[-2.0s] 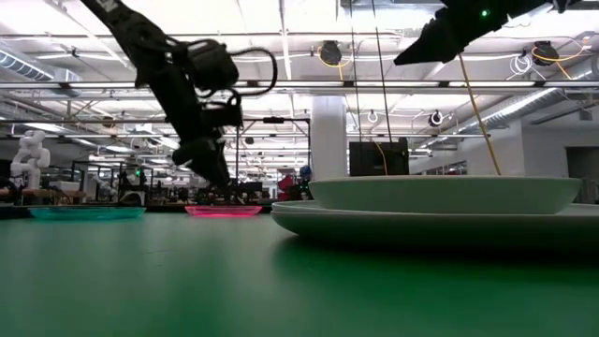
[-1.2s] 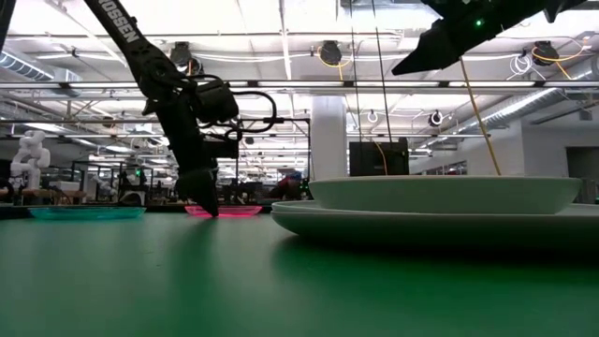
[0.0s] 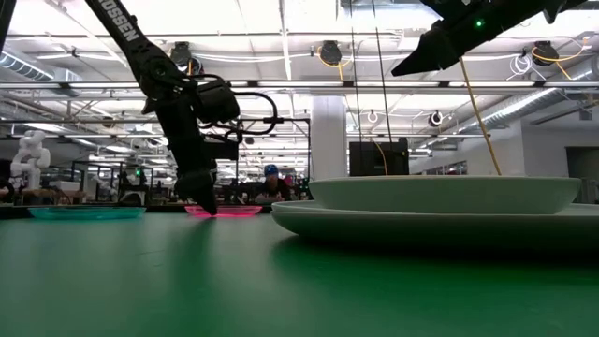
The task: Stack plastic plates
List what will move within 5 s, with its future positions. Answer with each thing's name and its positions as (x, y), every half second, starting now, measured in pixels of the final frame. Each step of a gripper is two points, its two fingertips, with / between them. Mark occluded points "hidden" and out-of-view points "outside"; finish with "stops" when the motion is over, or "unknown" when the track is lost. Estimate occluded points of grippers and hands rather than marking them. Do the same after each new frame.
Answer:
translucent pink plastic plate: (223, 211) (223, 211) (220, 211) (225, 198) (236, 171) (241, 158) (247, 153) (248, 152) (256, 148) (279, 146) (329, 144)
robot's left gripper: (215, 210)/(215, 213) (217, 209)/(217, 212) (217, 210)/(217, 212) (214, 205)/(214, 205) (228, 145)/(228, 145) (219, 135)/(219, 135) (223, 133)/(223, 133) (226, 130)/(226, 130) (231, 130)/(228, 130) (231, 112)/(224, 113) (214, 80)/(208, 77)
robot's right gripper: (392, 72)/(395, 71) (392, 72)/(395, 71) (392, 72)/(395, 71) (391, 72)/(393, 71) (339, 71)/(337, 74) (298, 91)/(290, 91) (279, 131)/(272, 125) (278, 133)/(277, 131) (278, 132)/(277, 132) (299, 130)/(298, 129) (368, 64)/(366, 65)

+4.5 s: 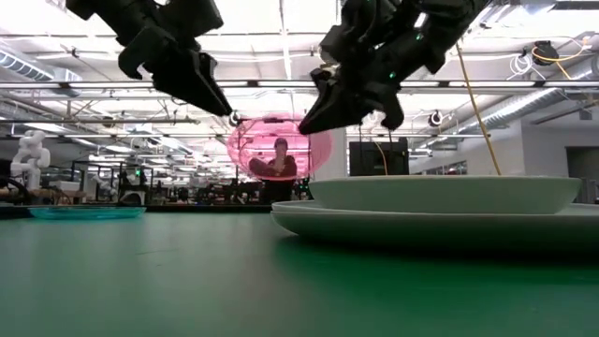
translucent pink plastic plate: (279, 146) (329, 144) (378, 142) (408, 140) hidden hidden hidden hidden hidden hidden hidden
translucent blue plastic plate: (87, 213) (87, 213) (87, 213) (87, 213) (87, 213) (87, 213) (87, 213) (87, 213) (87, 213) (104, 212) (122, 210)
robot's left gripper: (231, 112)/(224, 113) (214, 80)/(208, 77) (193, 102)/(188, 97) (180, 110)/(177, 104) (140, 139)/(145, 135) (120, 184)/(127, 190) (115, 206)/(122, 212) (122, 213)/(130, 218) (122, 217)/(127, 221) (127, 217)/(129, 218) (145, 207)/(146, 208)
robot's right gripper: (299, 130)/(298, 129) (368, 64)/(366, 65) (436, 81)/(433, 83) (451, 96)/(424, 118) (419, 113)/(396, 126) (372, 85)/(361, 89) (368, 54)/(357, 61) stops

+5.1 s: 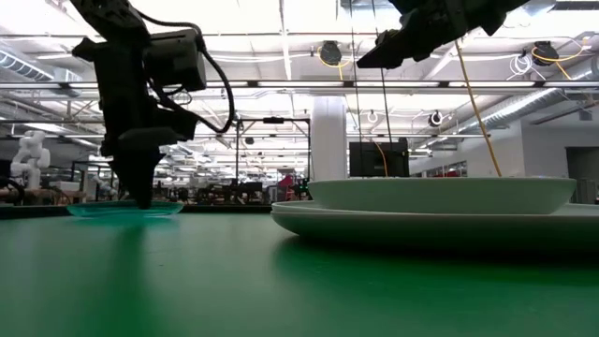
robot's left gripper: (146, 207)/(147, 208) (151, 206)/(152, 206) (151, 206)/(156, 206) (157, 174)/(161, 176) (149, 178)/(154, 180) (159, 180)/(154, 183) (170, 186)/(164, 187) (164, 211)/(158, 212) (164, 208)/(158, 210) (162, 209)/(157, 209) (161, 217)/(156, 216)

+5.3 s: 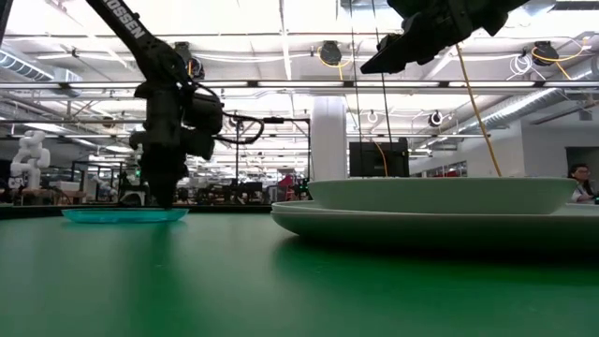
translucent blue plastic plate: (124, 215) (124, 215) (124, 215) (127, 215) (128, 215) (130, 212) (142, 198) (166, 202) (190, 184) (214, 151) (236, 128)
robot's left gripper: (166, 209)/(162, 205) (166, 204)/(161, 202) (158, 210)/(152, 208) (162, 210)/(157, 209) (165, 210)/(161, 208) (164, 217)/(159, 215) (156, 220)/(154, 220) (178, 194)/(178, 194) (198, 164)/(198, 164) (211, 114)/(211, 114) (221, 109)/(221, 109)
robot's right gripper: (371, 62)/(360, 69) (371, 62)/(360, 69) (373, 64)/(362, 72) (372, 64)/(362, 72) (373, 64)/(362, 72) (375, 67)/(364, 75) (377, 67)/(368, 80) (381, 69)/(378, 87) (358, 89)/(361, 102) (291, 110)/(301, 126) (278, 103)/(288, 122)

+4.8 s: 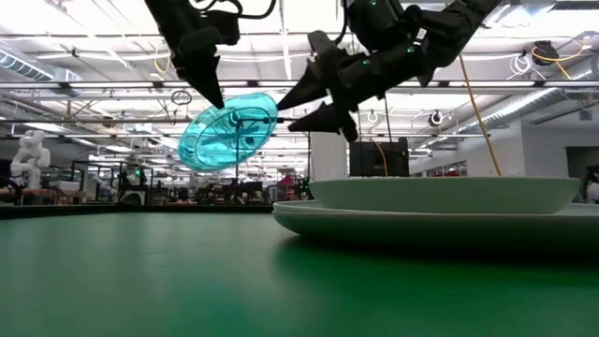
translucent blue plastic plate: (228, 132) (247, 123) (265, 114) (274, 113) (275, 118) (334, 111) (402, 118) (421, 130) (413, 164) hidden hidden
robot's left gripper: (222, 108)/(222, 108) (218, 110)/(218, 110) (238, 92)/(239, 92) (245, 87)/(246, 87) (247, 86)/(251, 84) (247, 86)/(250, 87) (250, 80)/(252, 82) (251, 79)/(253, 81) (252, 78)/(253, 81) (256, 74)/(256, 78) (260, 70)/(261, 74)
robot's right gripper: (278, 108)/(289, 128) (285, 93)/(295, 110) (291, 103)/(305, 110) (295, 102)/(298, 105) (296, 105)/(298, 106) (310, 108)/(312, 110) (380, 77)/(380, 83) (377, 102)/(377, 107) (373, 124)/(375, 129) (368, 135)/(372, 146) (362, 127)/(368, 139)

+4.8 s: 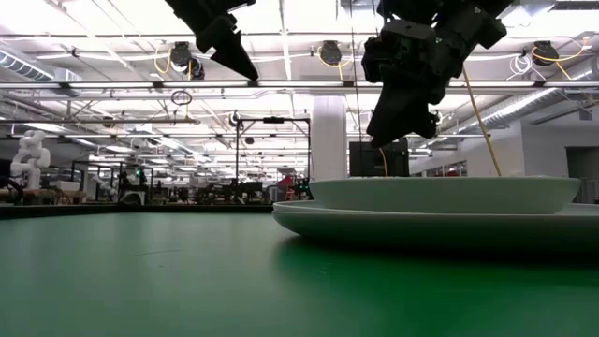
robot's left gripper: (256, 74)/(256, 78) (260, 70)/(263, 74) (255, 84)/(260, 85) (262, 78)/(266, 76) (262, 86)/(266, 79) (239, 55)/(242, 44) (235, 60)/(235, 51) (237, 56)/(240, 49) (235, 59)/(238, 53) (231, 66)/(233, 60) (231, 66)/(233, 60)
robot's right gripper: (366, 133)/(370, 145) (360, 128)/(366, 139) (354, 117)/(364, 128) (366, 141)/(376, 145) (393, 150)/(402, 151) (403, 154)/(410, 154) (427, 178)/(429, 177) (408, 178)/(412, 178) (407, 182)/(408, 183) (408, 195)/(408, 194) (429, 221)/(429, 217)

